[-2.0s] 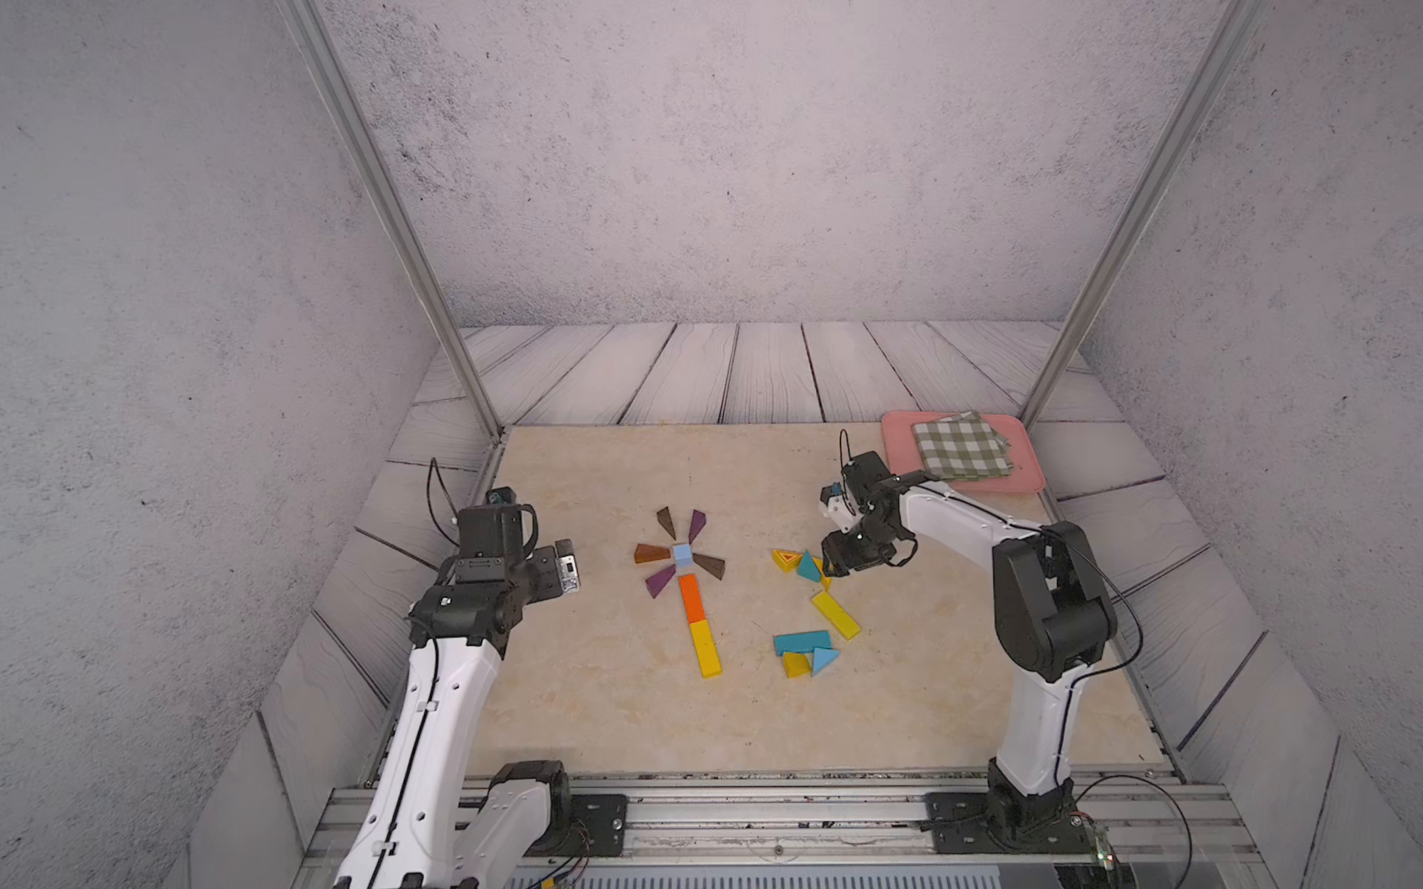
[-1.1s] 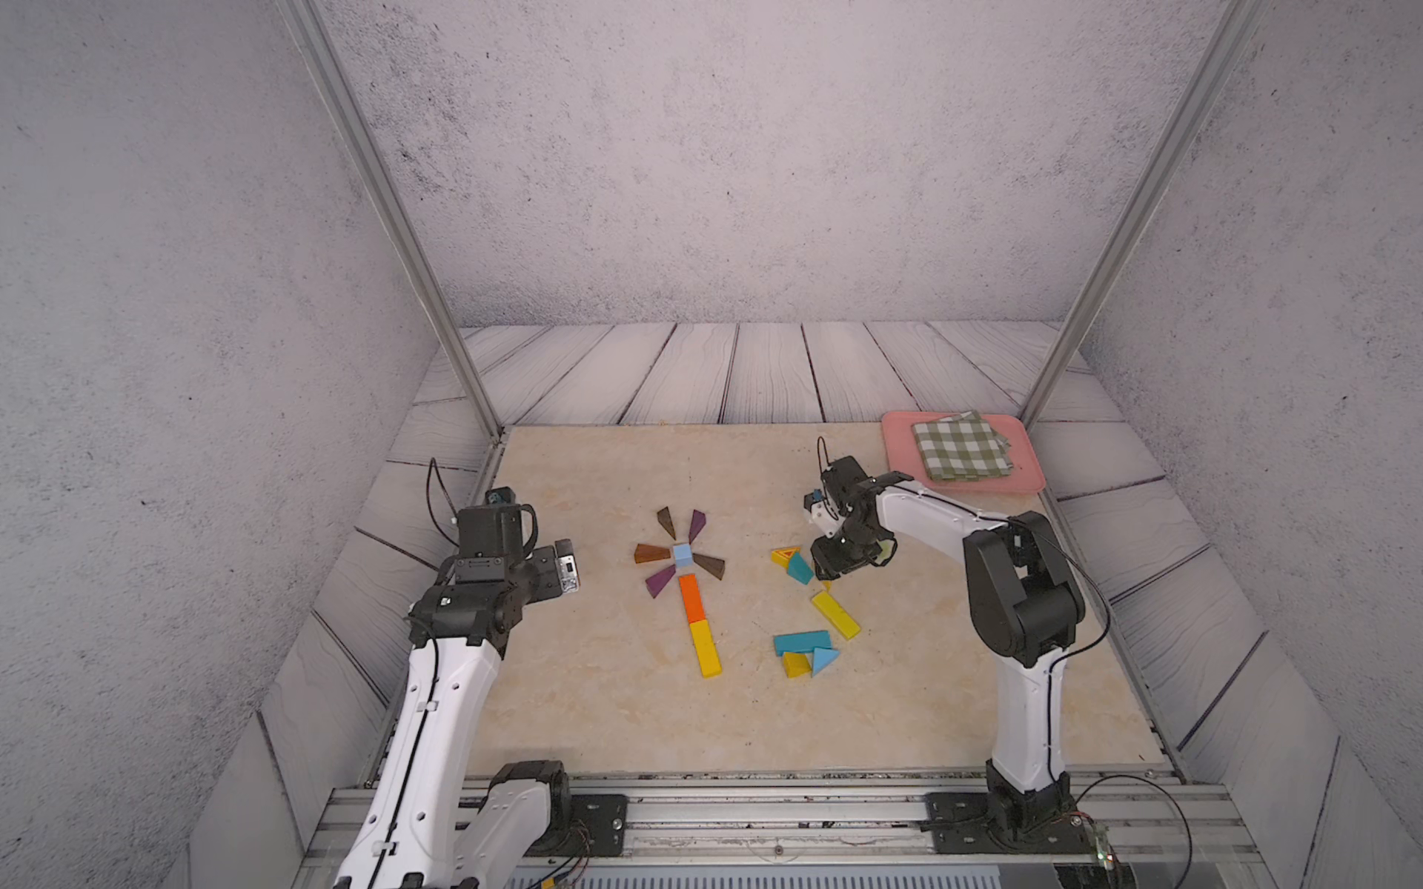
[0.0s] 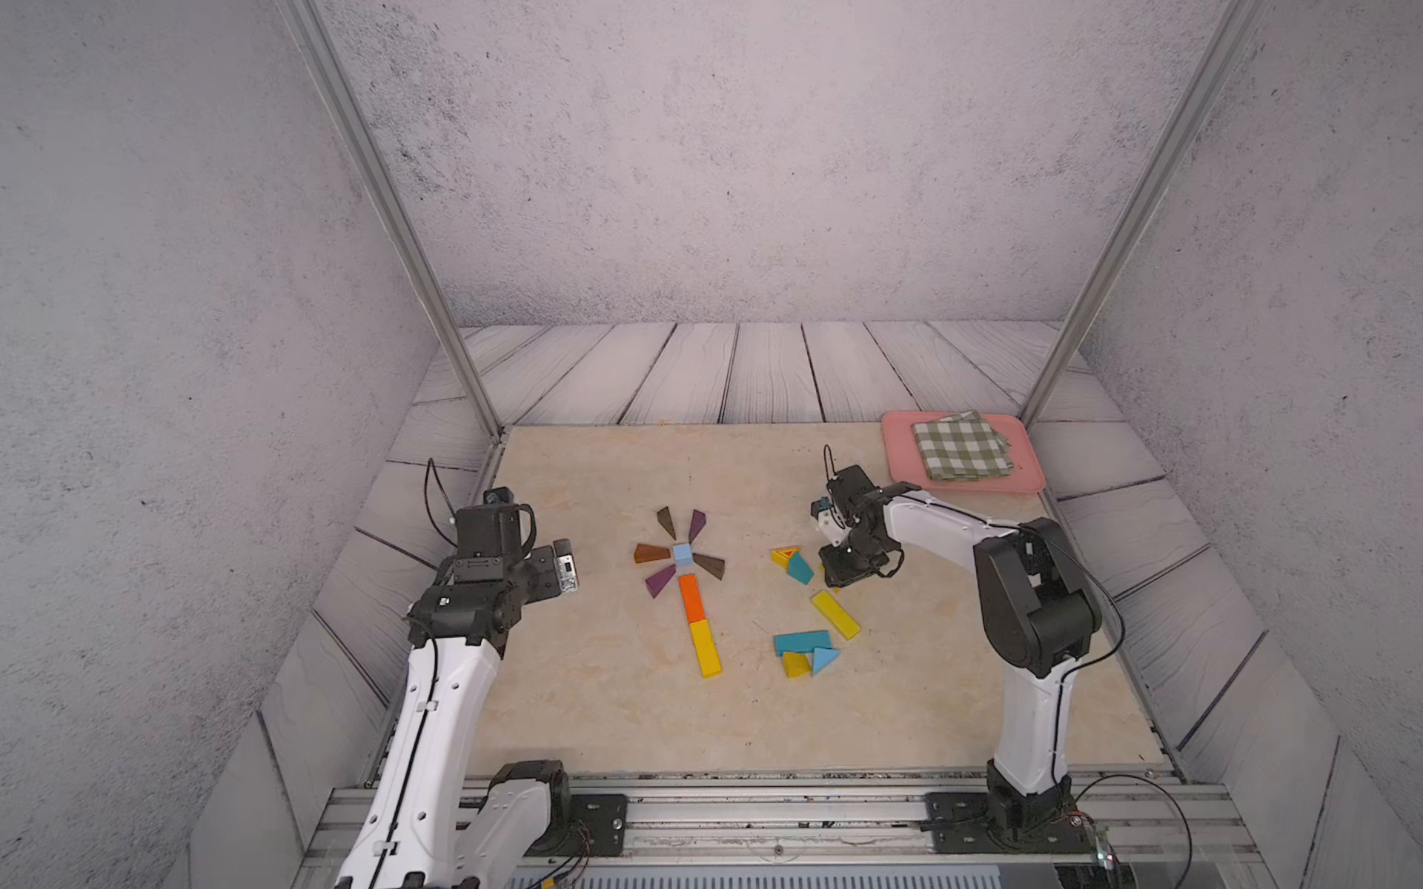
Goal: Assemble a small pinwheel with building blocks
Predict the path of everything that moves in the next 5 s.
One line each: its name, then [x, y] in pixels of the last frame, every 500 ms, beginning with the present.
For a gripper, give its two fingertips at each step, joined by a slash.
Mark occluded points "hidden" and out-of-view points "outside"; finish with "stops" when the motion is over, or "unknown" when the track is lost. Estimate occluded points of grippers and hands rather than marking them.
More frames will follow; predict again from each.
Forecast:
yellow wedge block: [829, 578] [872, 569] [907, 563] stops
robot's left gripper: [499, 574]/[564, 559] [501, 575]/[565, 559] [504, 574]/[567, 559] [505, 574]/[568, 559] [505, 574]/[568, 559] [505, 574]/[568, 559] [505, 574]/[568, 559] [505, 574]/[568, 559] [649, 534]/[701, 533] [765, 557]/[810, 550] [782, 569]/[816, 551]
robot's right gripper: [829, 583]/[843, 577] [872, 574]/[887, 568] [919, 573]/[932, 566] [911, 571]/[924, 563] [901, 569]/[913, 561] [902, 574]/[914, 566] [901, 576]/[917, 565] [892, 544]/[937, 526] [882, 552]/[933, 559] [918, 564]/[974, 574] [918, 570]/[974, 580]

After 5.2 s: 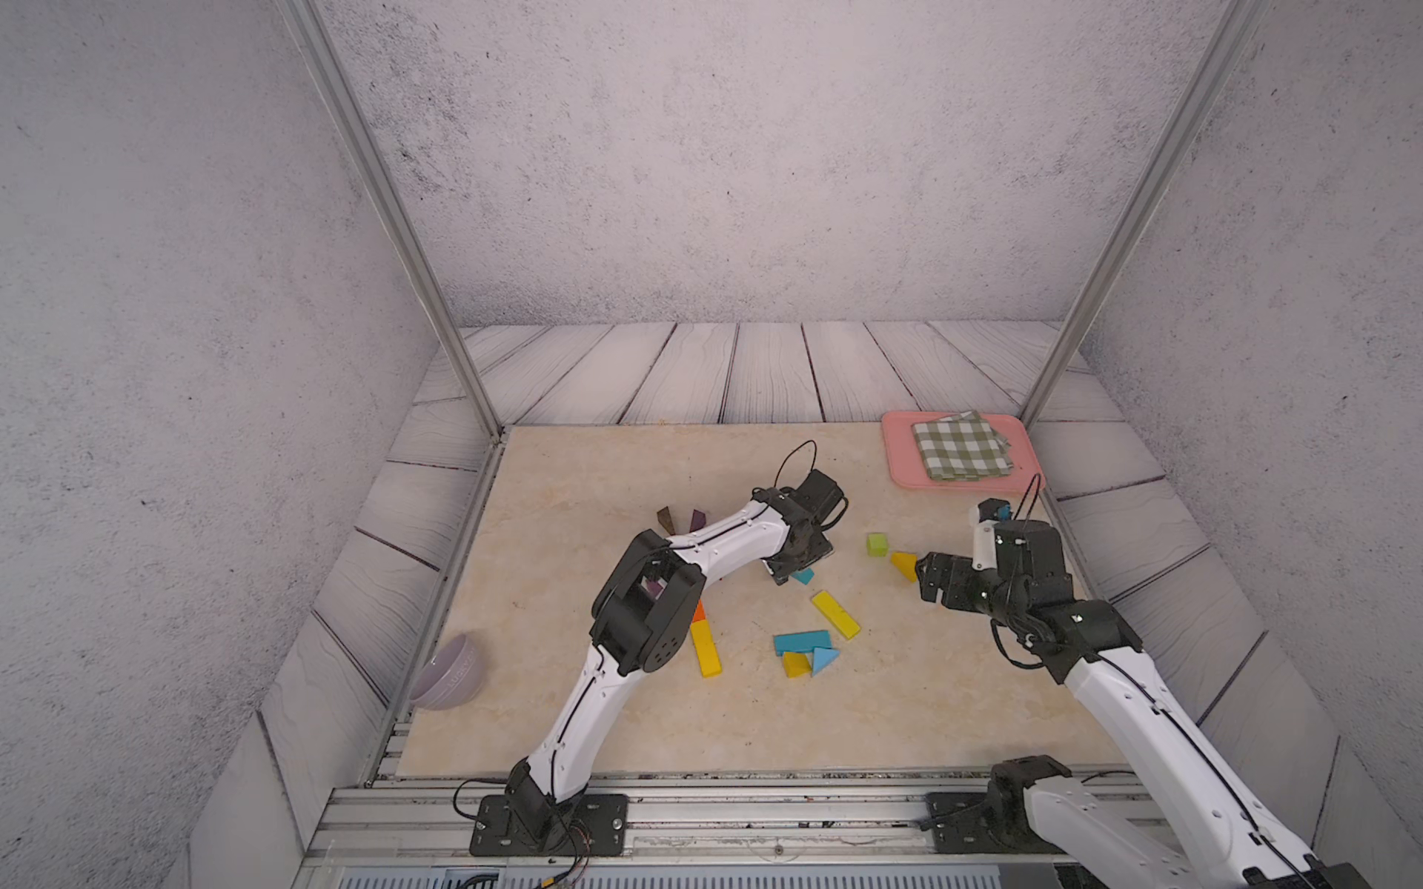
teal wedge block: [803, 571] [809, 573] [815, 563] [840, 520] [840, 522] [847, 529] [851, 526] [856, 520] [874, 501] [911, 505] [907, 510]
robot's left gripper: [788, 571]/[818, 553] [800, 570]/[819, 562] [801, 536]/[817, 530] [842, 515]/[850, 510] [840, 520]/[848, 515] [847, 515]/[855, 509] [844, 513]/[853, 507] [821, 521]/[842, 505] [717, 491]/[742, 478] [658, 510]/[691, 502] [660, 518]/[691, 508]
robot's right gripper: [918, 566]/[974, 575] [917, 566]/[974, 575] [884, 570]/[916, 573] [846, 555]/[870, 553] [841, 528]/[858, 526] [833, 529]/[853, 522] [836, 526]/[847, 522] [846, 527]/[856, 522] [879, 510]/[883, 499] [918, 514]/[916, 503] [914, 517]/[910, 507]

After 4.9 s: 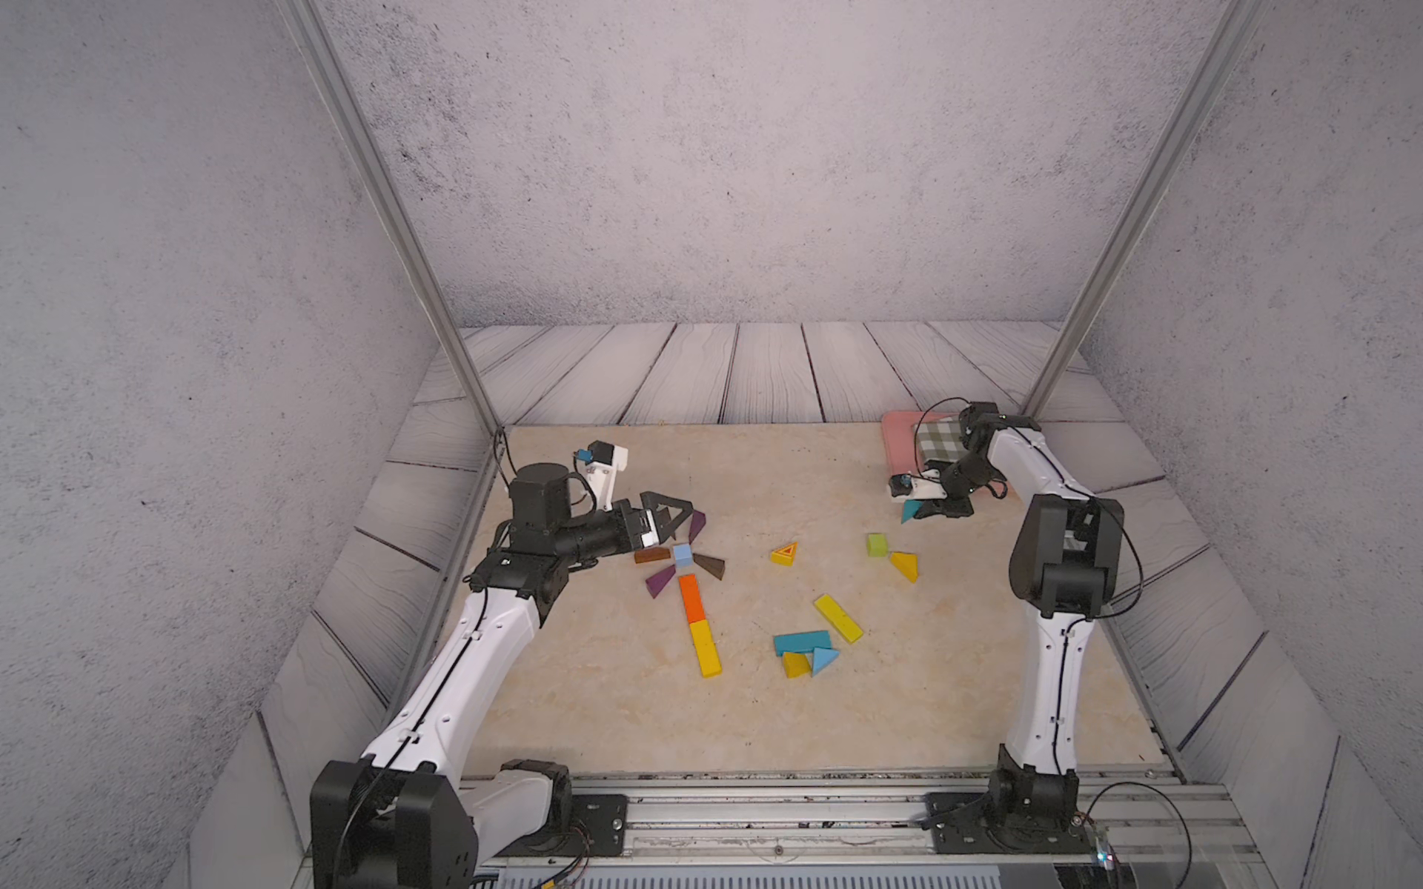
robot's left gripper: [659, 515]/[691, 506] [661, 519]/[692, 509] [660, 520]/[692, 509] [659, 520]/[691, 509] [659, 520]/[690, 509] [658, 521]/[690, 509] [658, 521]/[689, 509] [658, 521]/[689, 508] [659, 522]/[689, 509] [654, 527]/[687, 513] [696, 529]/[743, 528]
robot's right gripper: [915, 517]/[912, 506] [902, 522]/[898, 512] [898, 520]/[895, 511] [901, 518]/[894, 503] [900, 519]/[894, 505] [898, 519]/[893, 506] [897, 519]/[892, 507] [896, 523]/[892, 512] [895, 525]/[892, 511] [896, 538]/[892, 514] [914, 486]/[935, 432]

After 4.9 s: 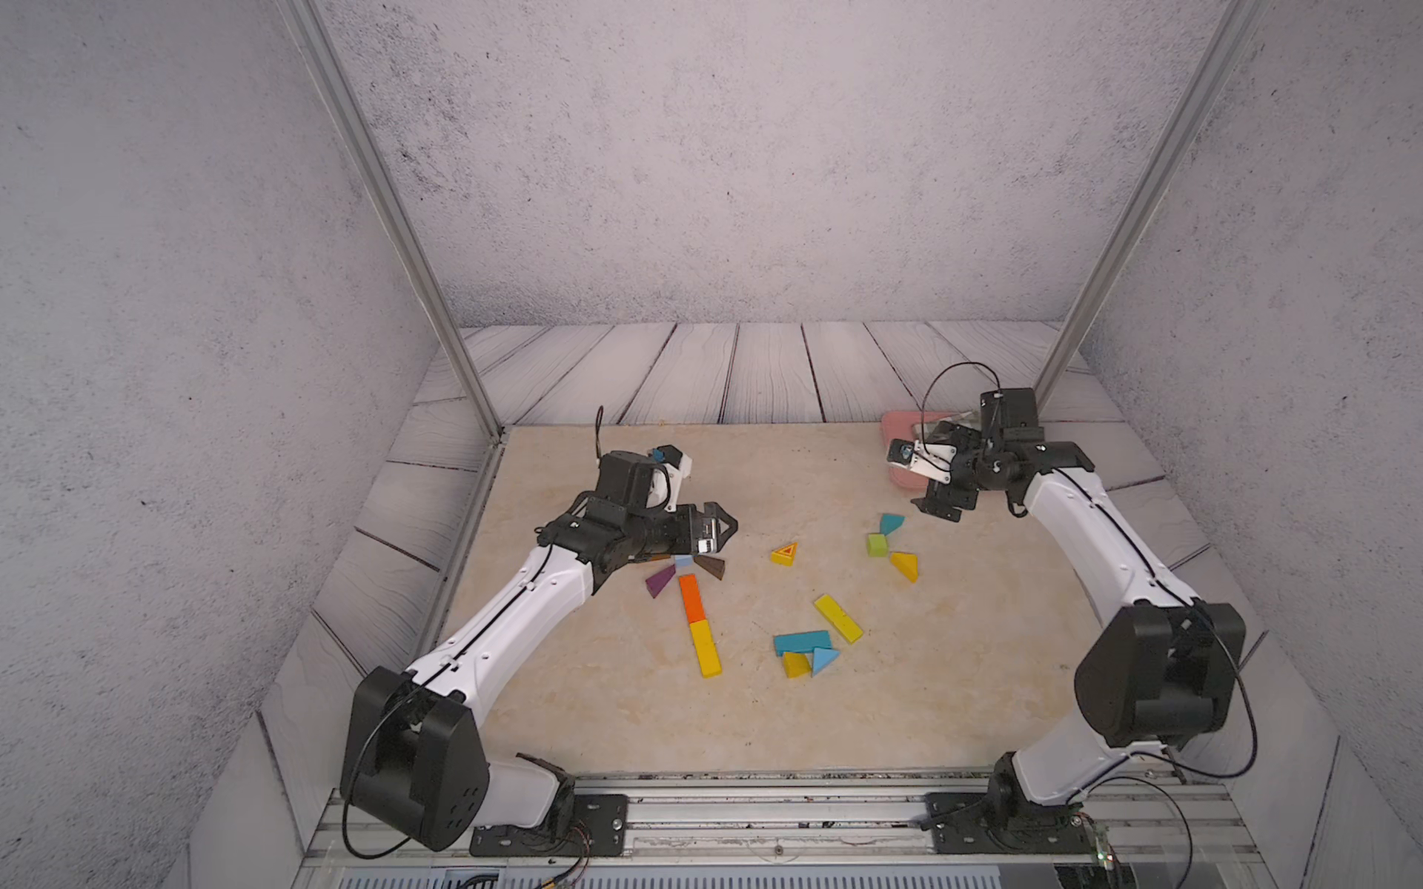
yellow wedge block with red mark: [783, 556] [783, 556] [783, 556] hidden hidden hidden [796, 551] [796, 551] [803, 545] [816, 519] [814, 525]
robot's left gripper: [690, 527]/[736, 524] [725, 506]/[769, 513] [766, 540]/[798, 559] [775, 552]/[794, 569] [786, 543]/[803, 566] [783, 546]/[817, 564] [777, 548]/[812, 543] [783, 554]/[807, 548] [795, 546]/[811, 540] [808, 525]/[827, 515] [783, 525]/[828, 504]
robot's right gripper: [913, 502]/[926, 447] [917, 446]/[972, 431] [916, 498]/[968, 512] [914, 508]/[965, 522] [910, 513]/[961, 527] [909, 515]/[958, 529] [907, 522]/[956, 536] [910, 521]/[959, 535] [910, 525]/[959, 539] [916, 539]/[965, 553] [904, 531]/[951, 542]

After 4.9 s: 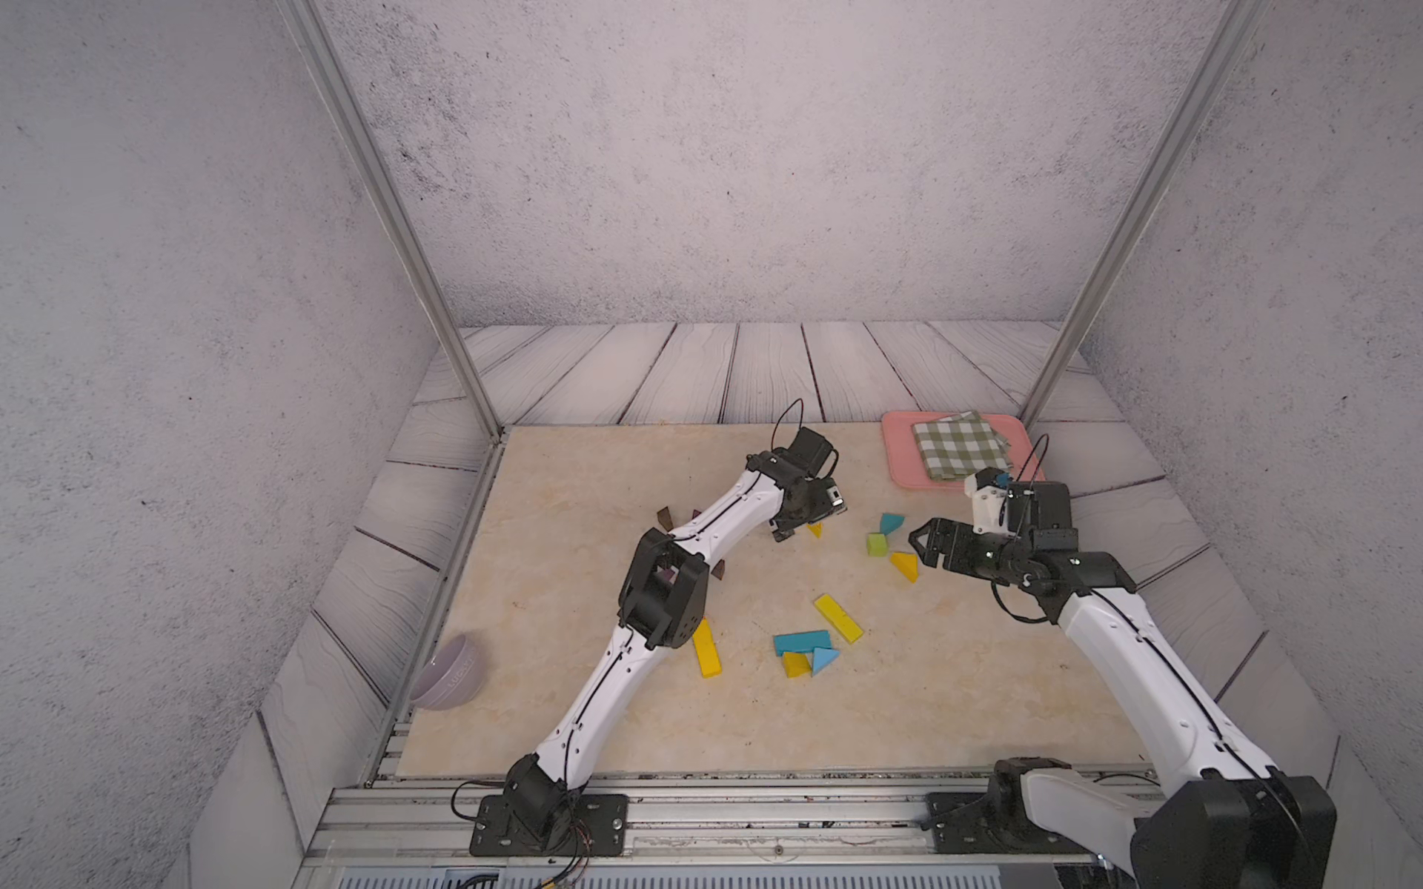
yellow wedge block with red mark: [814, 525] hidden hidden [815, 525] [820, 525] [845, 522] [859, 522] stops
robot's left gripper: [795, 529]/[838, 508] [620, 461]/[669, 431] [538, 544]/[595, 525] [527, 548]/[586, 532] stops
robot's right gripper: [911, 537]/[956, 549] [812, 528]/[860, 531] [797, 522]/[832, 520] [794, 520]/[822, 514] [801, 527]/[818, 521] [828, 524]/[840, 518] [850, 514]/[863, 510] [853, 518]/[867, 515] stops

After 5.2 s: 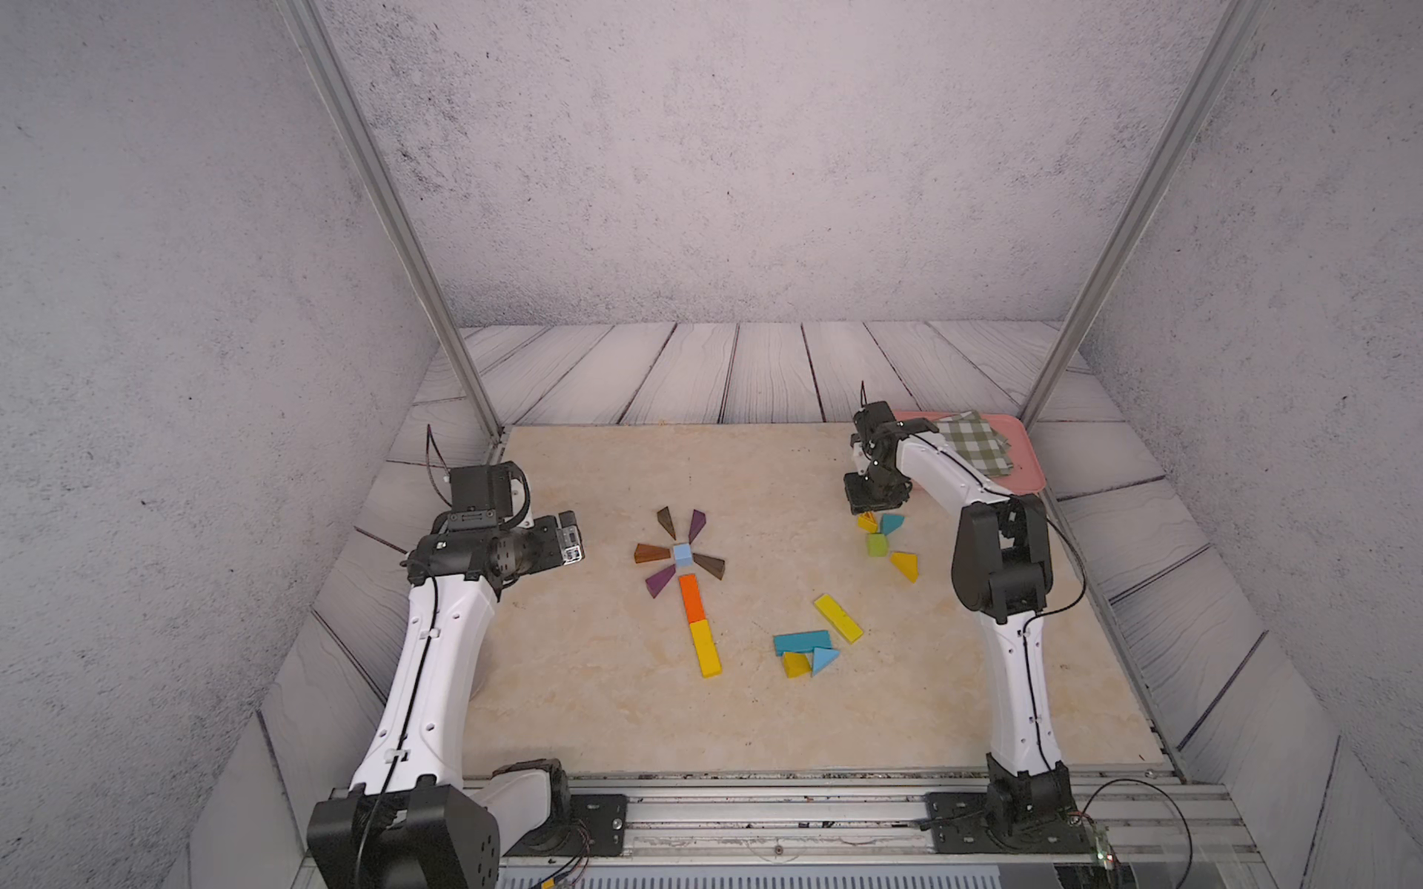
light blue wedge block: [823, 660] [823, 660] [823, 660] hidden [823, 660] hidden hidden hidden hidden hidden [816, 569]
robot's left gripper: [520, 553]/[579, 536] [568, 547]/[623, 534] [637, 552]/[694, 548] [616, 550]/[674, 547] [598, 557]/[656, 552] [598, 558]/[655, 552] [594, 558]/[651, 552] [582, 560]/[640, 553] [585, 556]/[641, 550] [622, 556]/[673, 548] [634, 550]/[686, 544]
robot's right gripper: [852, 511]/[873, 508] [879, 480]/[936, 477] [831, 645]/[872, 640] [806, 668]/[847, 667] [803, 651]/[834, 655] [808, 659]/[836, 660] [803, 657]/[830, 657] [804, 635]/[822, 636] [808, 521]/[825, 527] [808, 548]/[824, 553] [806, 553]/[837, 563]

